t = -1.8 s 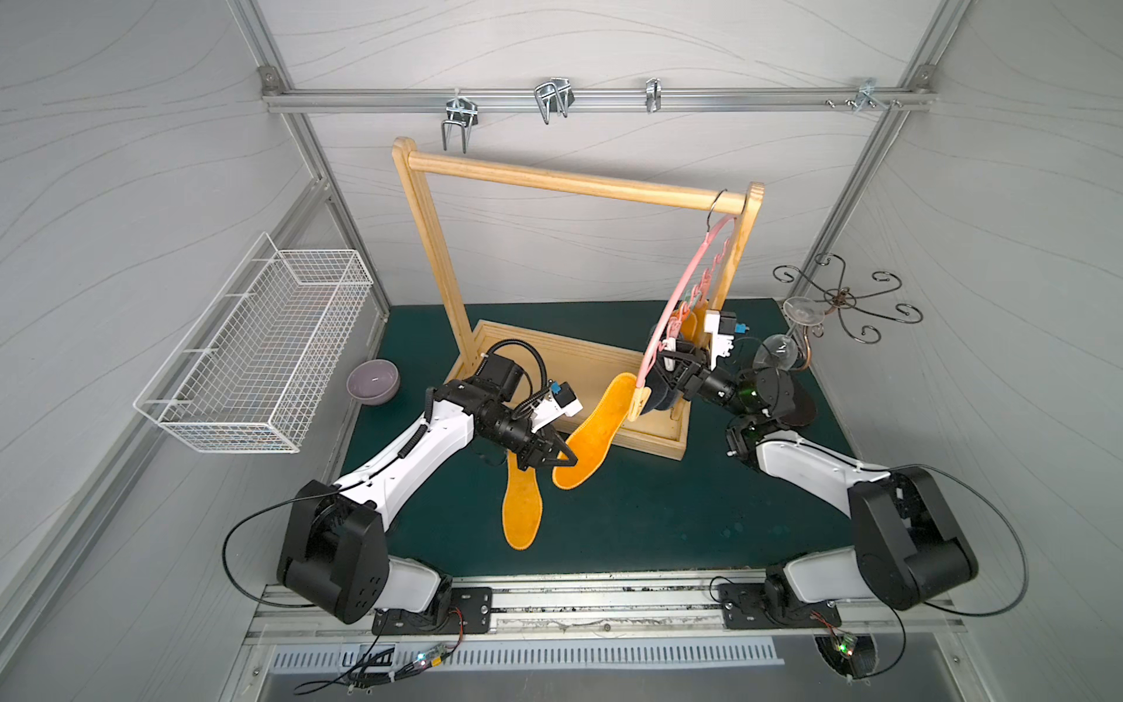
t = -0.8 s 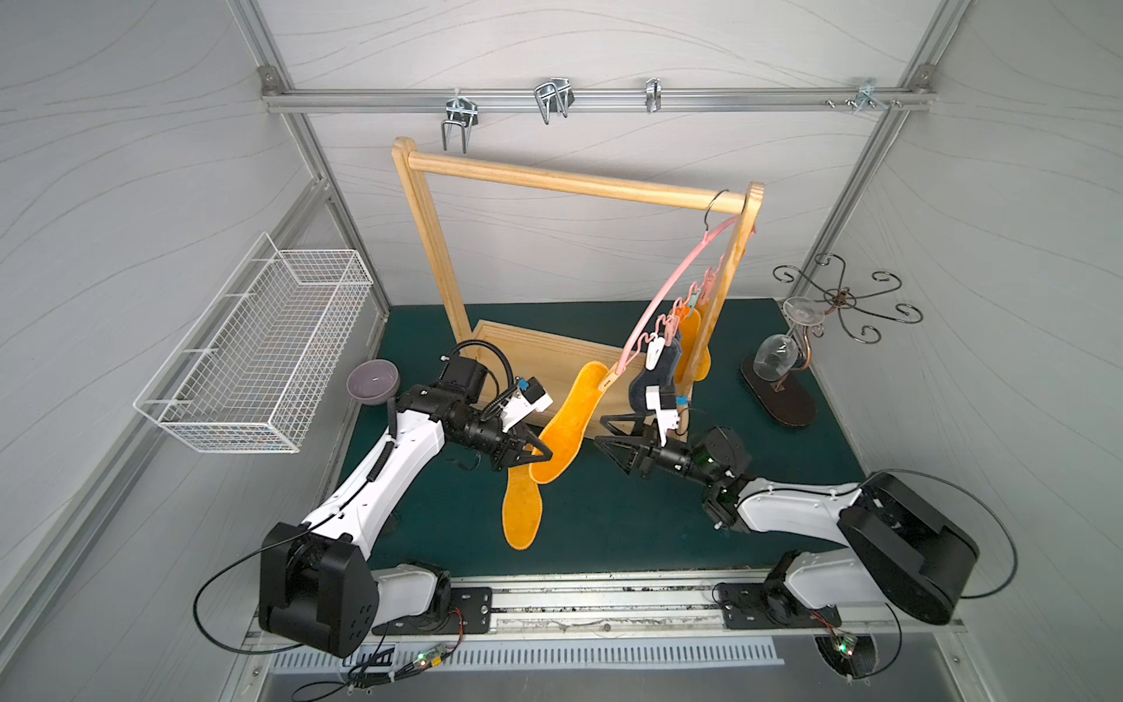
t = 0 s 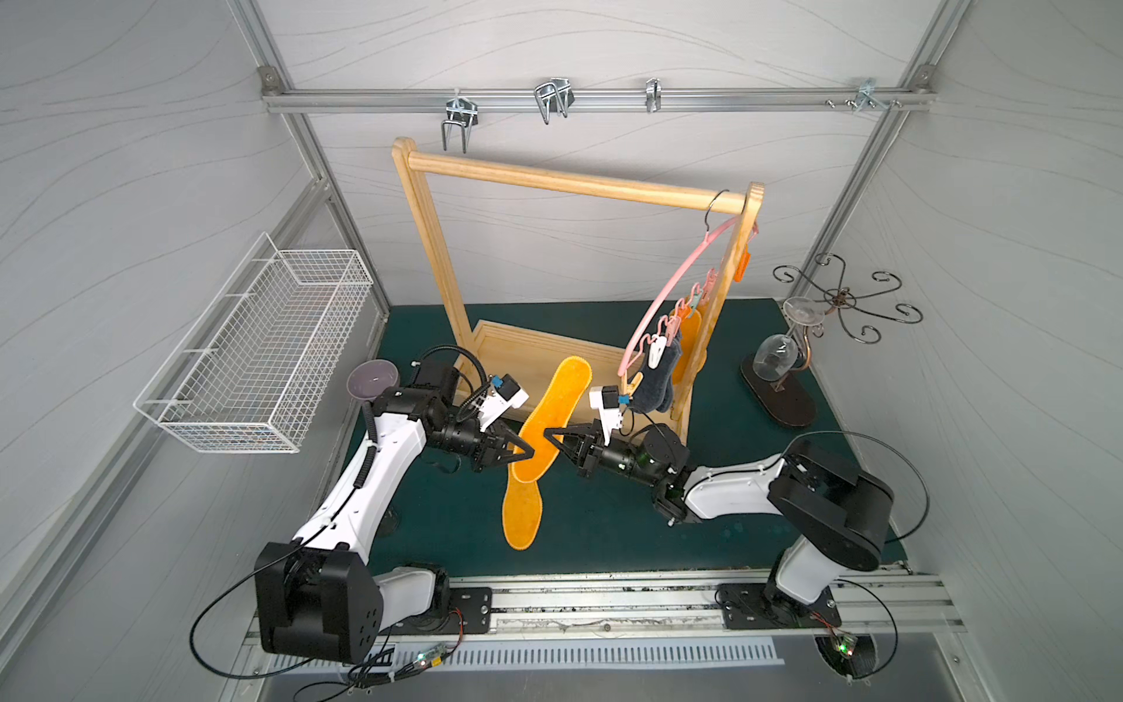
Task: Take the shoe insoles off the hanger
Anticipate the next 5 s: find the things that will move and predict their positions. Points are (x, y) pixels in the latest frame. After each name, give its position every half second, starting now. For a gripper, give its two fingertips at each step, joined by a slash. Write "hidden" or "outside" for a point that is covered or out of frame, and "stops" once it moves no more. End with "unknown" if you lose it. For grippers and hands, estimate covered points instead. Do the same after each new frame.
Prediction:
orange insole: (549, 421) (520, 455) (496, 483) (483, 495) stops
robot's left gripper: (532, 450)/(532, 451) (487, 424)/(497, 432) (463, 407)/(476, 413) (455, 409)/(469, 414) (455, 411)/(469, 416) stops
robot's right gripper: (545, 433)/(545, 432) (510, 463)/(510, 463) (492, 484)/(493, 484) (477, 495)/(478, 495) (473, 500)/(485, 501) (477, 498)/(492, 498) (493, 492)/(508, 489) (522, 486)/(536, 479) (559, 484)/(571, 473) (601, 467)/(615, 454) (639, 455)/(658, 442)

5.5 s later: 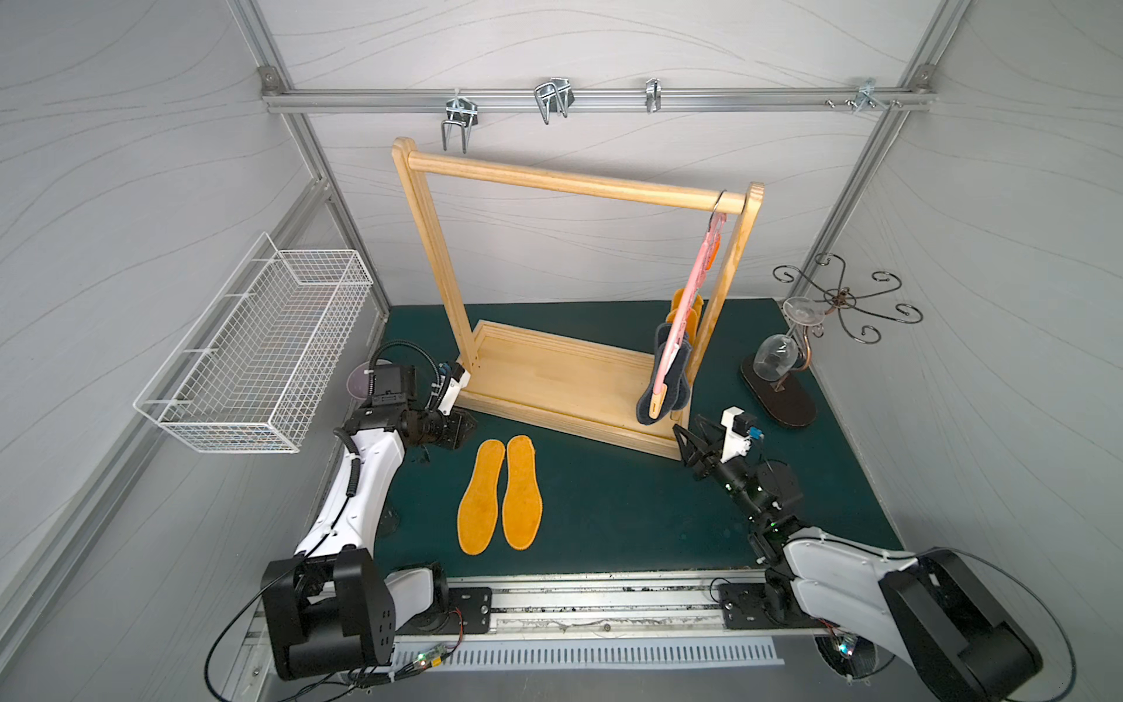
dark grey insole: (662, 381) (667, 386) (660, 381) (654, 380) (648, 383) (651, 387) (652, 388) (649, 384) (645, 387) (634, 395) (618, 401)
dark grey insole: (672, 369) (667, 369) (665, 367) (656, 364) (648, 363) (656, 371) (661, 376) (662, 374) (660, 374) (639, 376) (637, 379)
pink clip hanger: (691, 302) (690, 304) (688, 300) (687, 300) (684, 298) (681, 295) (678, 293) (677, 291) (676, 293) (656, 290) (658, 290)
robot's left gripper: (464, 420)/(476, 424) (471, 422)/(483, 427) (473, 422)/(484, 427) (473, 423)/(484, 428) (475, 424)/(487, 429) (499, 421)/(510, 429) (530, 419)/(538, 429) (530, 418)/(539, 428) (532, 418)/(541, 429) (548, 403)/(557, 418) (563, 418)/(570, 433)
robot's right gripper: (675, 427)/(695, 418) (678, 400)/(700, 389) (667, 385)/(691, 372) (653, 391)/(670, 376) (648, 392)/(656, 383) (650, 393)/(655, 388) (651, 395)/(657, 388) (639, 391)/(645, 386) (636, 389)/(637, 389) (623, 398)/(623, 397) (605, 406)/(606, 405)

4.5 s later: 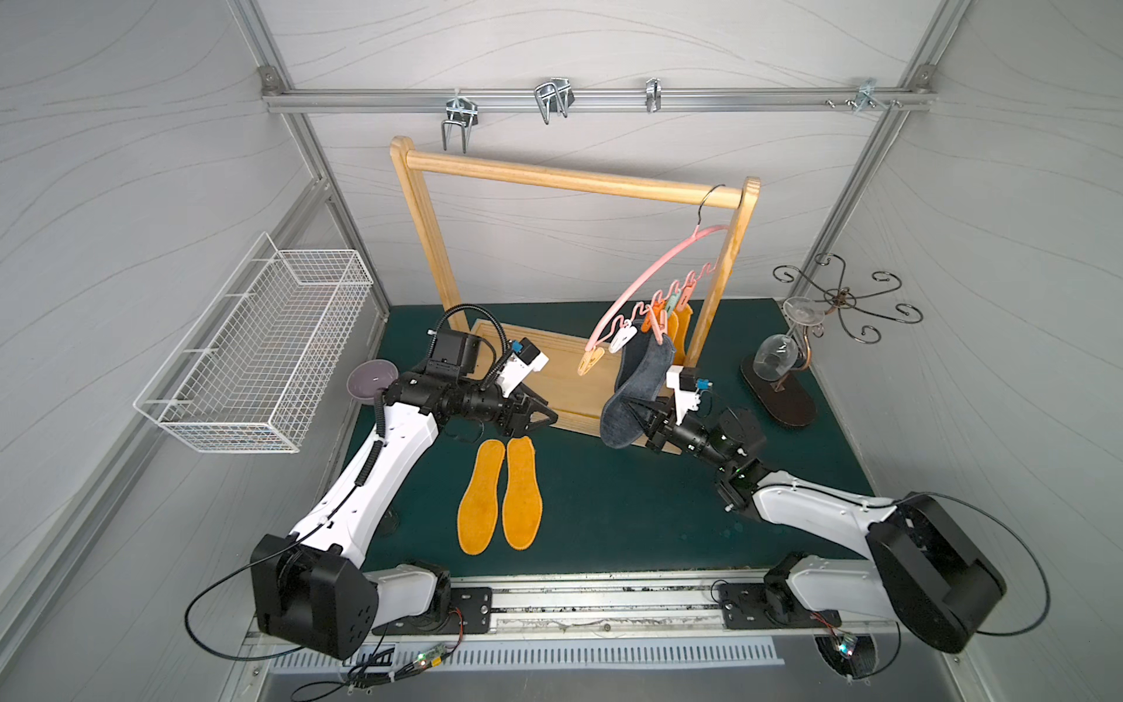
dark grey insole: (633, 395) (618, 401) (609, 402) (605, 402) (603, 402) (601, 406) (596, 413) (593, 417) (593, 419) (593, 419) (593, 430)
robot's left gripper: (548, 403)/(557, 418) (563, 418)/(570, 433) (577, 434)/(581, 450) (583, 439)/(587, 454) (579, 439)/(583, 452) (564, 429)/(572, 445) (577, 450)/(577, 451) (575, 457)/(575, 458) (574, 460)/(574, 461) stops
robot's right gripper: (623, 398)/(623, 397) (605, 406)/(606, 405) (597, 405)/(597, 404) (589, 407)/(590, 406) (586, 409)/(586, 408) (587, 414)/(587, 413) (583, 416)/(584, 412) (623, 377)/(628, 368) (634, 340)/(641, 332) (628, 325)/(630, 322) (629, 323)/(630, 321)

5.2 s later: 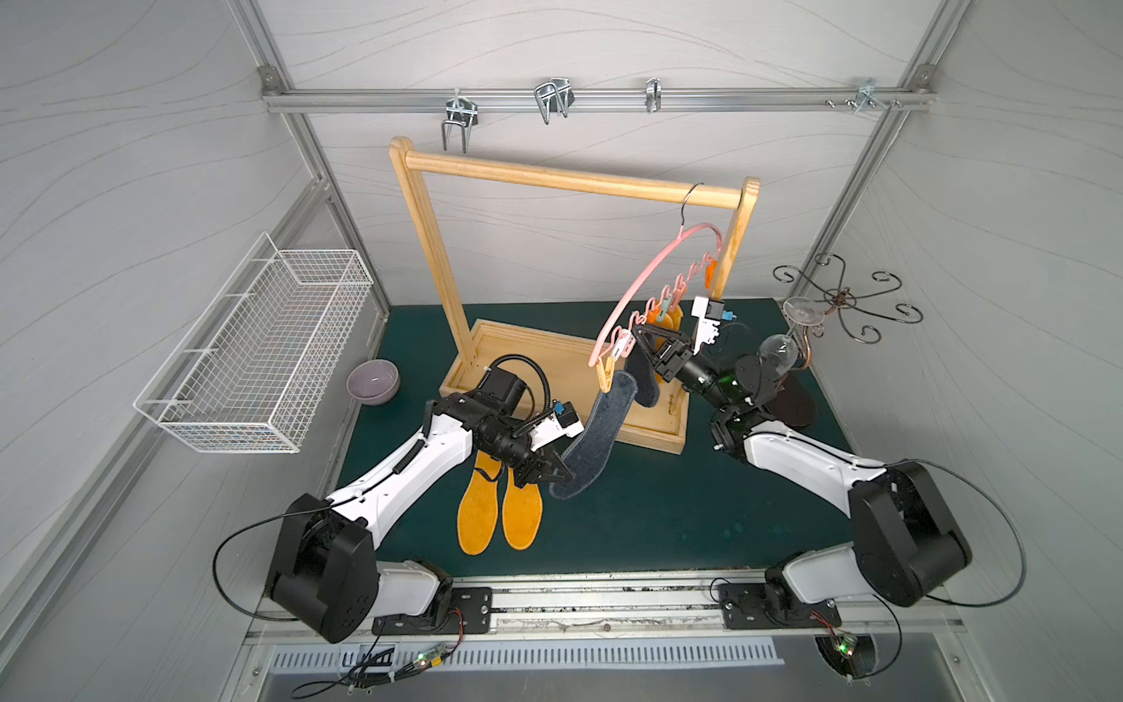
dark grey insole: (593, 437) (593, 436) (593, 435) (591, 435) (591, 433) (582, 443) (574, 455) (573, 474) (572, 488) (582, 491) (610, 484)
dark grey insole: (642, 367) (647, 353) (650, 343) (648, 349) (648, 349) (651, 351) (655, 355) (656, 365) stops
robot's left gripper: (570, 475)/(570, 477) (570, 474)/(570, 475) (570, 474)/(570, 475) (571, 474)/(572, 475) (572, 472)/(572, 473) (559, 459)/(563, 470) (529, 434)/(538, 446) (500, 422)/(512, 432) stops
robot's right gripper: (631, 327)/(633, 325) (634, 373)/(638, 368) (625, 420)/(631, 409) (600, 441)/(608, 428) (592, 433)/(594, 431) (581, 443)/(582, 442) (570, 460)/(571, 459) (571, 478)/(571, 477) (567, 484)/(568, 483) (572, 483)/(573, 482) (613, 483)/(614, 483)

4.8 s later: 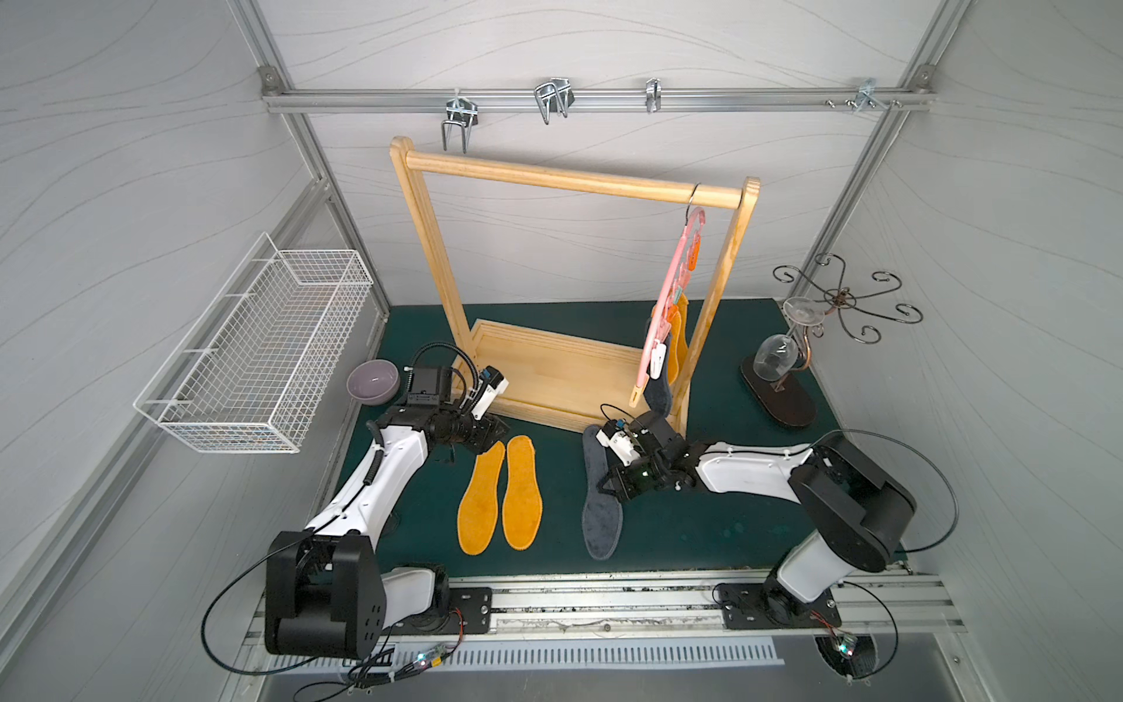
dark grey insole: (600, 493) (625, 470) (628, 459) (629, 446) (624, 453) (620, 479) (618, 495) stops
dark grey insole: (658, 370) (649, 356) (656, 362) (654, 350) (659, 345) (656, 342) (657, 349) (658, 350) stops
robot's right gripper: (600, 488)/(600, 488) (628, 464)/(629, 464) (634, 449)/(635, 449) (637, 435)/(638, 435) (621, 456)/(622, 456) (616, 489)/(620, 489) (616, 484)/(627, 483) (631, 468)/(647, 466) (668, 432)/(702, 420) (660, 413)/(698, 393) (653, 401)/(685, 372)

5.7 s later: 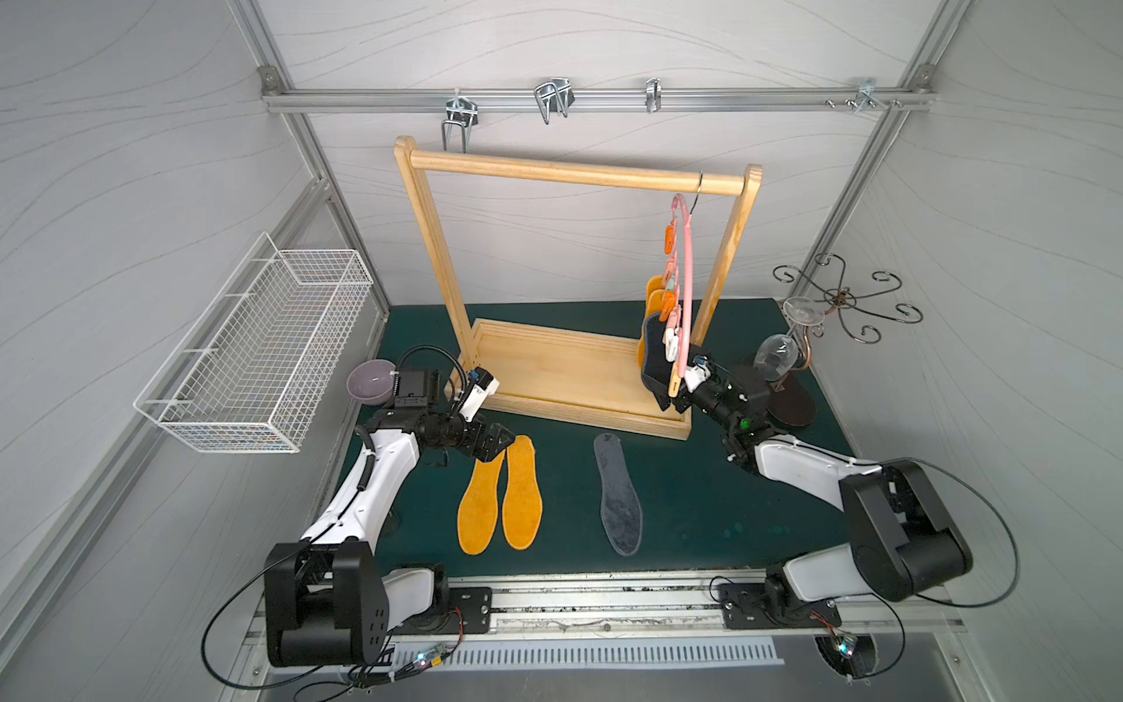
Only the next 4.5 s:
dark grey insole: (658, 363) (654, 365) (651, 366) (645, 369) (636, 377) (631, 385) (629, 386) (627, 388) (626, 392) (625, 397)
robot's left gripper: (485, 418)/(513, 438) (485, 418)/(512, 438) (485, 418)/(512, 437) (498, 411)/(522, 431) (550, 398)/(568, 421) (583, 393)/(596, 415) (607, 409)/(614, 425) (612, 413)/(614, 417) (612, 420)/(612, 420) (610, 424)/(610, 425)
robot's right gripper: (645, 375)/(676, 348) (638, 370)/(659, 344) (638, 370)/(646, 358) (639, 371)/(640, 370) (628, 381)/(629, 380) (629, 389)/(629, 388) (624, 392)/(625, 391) (620, 391)/(621, 390) (620, 385)/(625, 377) (645, 358)/(651, 350)

